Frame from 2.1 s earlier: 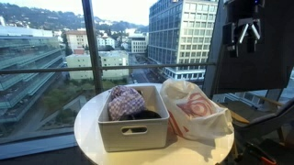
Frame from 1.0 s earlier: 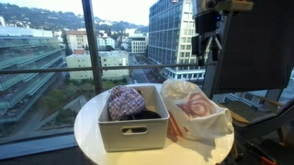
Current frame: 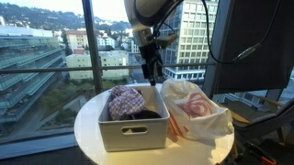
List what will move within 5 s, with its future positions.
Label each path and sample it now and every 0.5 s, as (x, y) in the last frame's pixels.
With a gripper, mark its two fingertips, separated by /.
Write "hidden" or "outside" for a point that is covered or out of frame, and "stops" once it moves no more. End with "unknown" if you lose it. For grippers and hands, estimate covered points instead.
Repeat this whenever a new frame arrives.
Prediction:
black bowl: (140, 120) (140, 120) (140, 120) (140, 120) (140, 120) (140, 120) (140, 120) (140, 120) (134, 122) (130, 119) (129, 108)
gray plastic bin: (134, 119) (134, 119) (134, 119) (134, 119) (134, 119) (134, 119) (134, 119) (134, 119) (131, 119) (127, 120) (125, 121)
gripper: (161, 76)/(155, 85) (160, 75)/(153, 83) (151, 74)/(145, 80) (143, 93)/(134, 97) (145, 112)/(136, 118) (153, 110)/(143, 116) (157, 110)/(146, 116) (153, 117)/(143, 122) (147, 123)/(143, 125) (147, 125)/(145, 125) (146, 111)/(145, 111)

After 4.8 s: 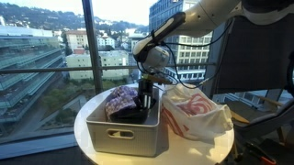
black bowl: (129, 116) (129, 96) (141, 88) (158, 92) (175, 93) (187, 94) (194, 100) (195, 105) (192, 107) (192, 114) (193, 125)
gripper: (146, 118)/(145, 118) (148, 97)/(146, 97) (160, 86)/(158, 86) (180, 101)/(178, 101) (197, 102)/(195, 101) (209, 102)/(207, 102) (217, 107)/(215, 107) (215, 108)/(213, 107) (212, 106)/(210, 106) (205, 112)/(203, 112) (206, 103)/(194, 103)

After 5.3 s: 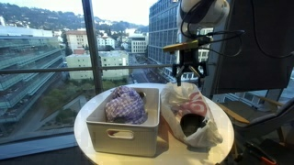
purple checkered cloth: (126, 106) (126, 106) (126, 106) (126, 106) (126, 108) (127, 109) (130, 108) (136, 105) (154, 94) (179, 77) (198, 69)
gripper: (200, 87)/(181, 86) (170, 83)/(151, 81) (145, 85)/(128, 84) (133, 98)/(117, 98) (132, 109)/(117, 111) (128, 109)/(121, 110) (136, 111)/(135, 111) (152, 94)/(151, 94) (167, 64)/(166, 65) (190, 30)/(188, 31) (217, 11)/(215, 12)

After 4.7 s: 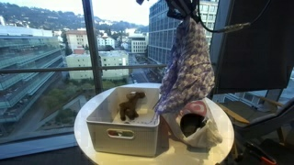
purple checkered cloth: (187, 71) (203, 67) (219, 63) (214, 73) (204, 92) (202, 102) (197, 103) (190, 105) (186, 112) (182, 118) (182, 120)
white plastic bag with red logo: (190, 116) (190, 116) (190, 116) (190, 116) (190, 117) (190, 118) (189, 120) stops
gripper: (198, 22)/(197, 23) (226, 6)/(224, 7) (244, 0)/(241, 2) (226, 23)/(224, 24) (214, 52)/(212, 52) (213, 71)/(212, 71) (200, 72)/(199, 72) (175, 72)/(174, 72) (166, 79)/(165, 79) (181, 100)/(180, 100) (192, 107)/(191, 107)

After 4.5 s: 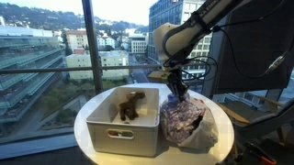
gripper: (182, 101)/(181, 100) (192, 108)/(190, 107) (189, 122)/(188, 122) (188, 116)/(179, 113) (187, 100)/(172, 96) (177, 100)/(163, 95) (175, 97)/(166, 90) (173, 104)/(165, 96) (170, 107)/(163, 99) (169, 114)/(163, 106) (173, 118)/(167, 110)

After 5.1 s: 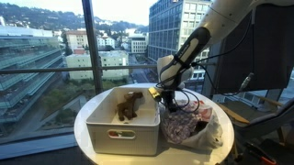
black bowl: (197, 128) (197, 129) (198, 129) (199, 129) (200, 131) (201, 132) (204, 131) (202, 131) stops
purple checkered cloth: (184, 123) (184, 123) (184, 122) (188, 121) (194, 119) (195, 118) (196, 119) (189, 123) (183, 123) stops
white plastic bag with red logo: (191, 124) (191, 123) (192, 123) (194, 121) (198, 120) (199, 120) (198, 118) (193, 116) stops
gripper: (173, 118)/(168, 111) (173, 117)/(171, 114) (175, 112)/(175, 111) (178, 102)/(178, 102) (187, 84)/(187, 84) (186, 83)/(186, 83) (176, 79)/(176, 79) (172, 78)/(170, 76) (184, 85)/(175, 78) (186, 82)/(169, 74) (162, 81)/(144, 76)

